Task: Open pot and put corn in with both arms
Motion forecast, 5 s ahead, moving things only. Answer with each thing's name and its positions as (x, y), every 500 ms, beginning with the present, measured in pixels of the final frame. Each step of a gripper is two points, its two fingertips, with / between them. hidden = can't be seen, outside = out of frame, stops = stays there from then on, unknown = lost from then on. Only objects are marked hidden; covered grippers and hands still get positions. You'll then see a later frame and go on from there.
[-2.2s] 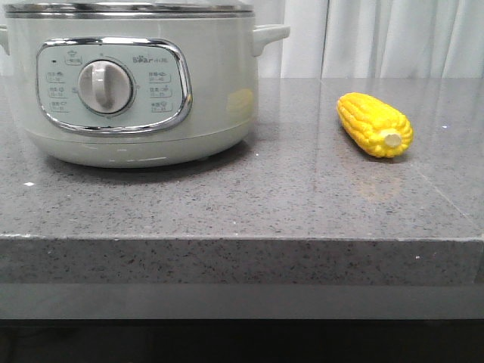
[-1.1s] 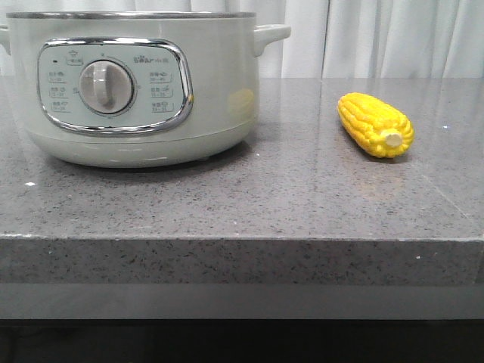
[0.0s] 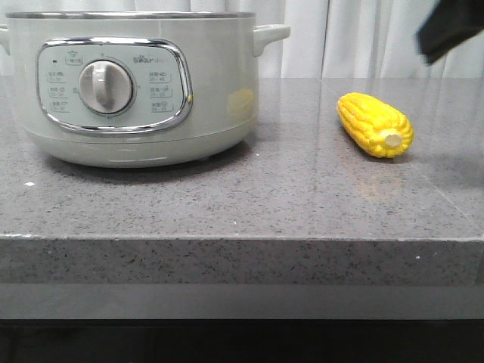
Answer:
yellow corn cob: (373, 126) (377, 125) (372, 92) hidden (133, 20) hidden hidden hidden hidden hidden hidden
robot's right gripper: (465, 38)/outside (342, 112)/(385, 122) (349, 88)/(378, 94) outside (139, 2)/(176, 11) outside outside outside outside outside outside

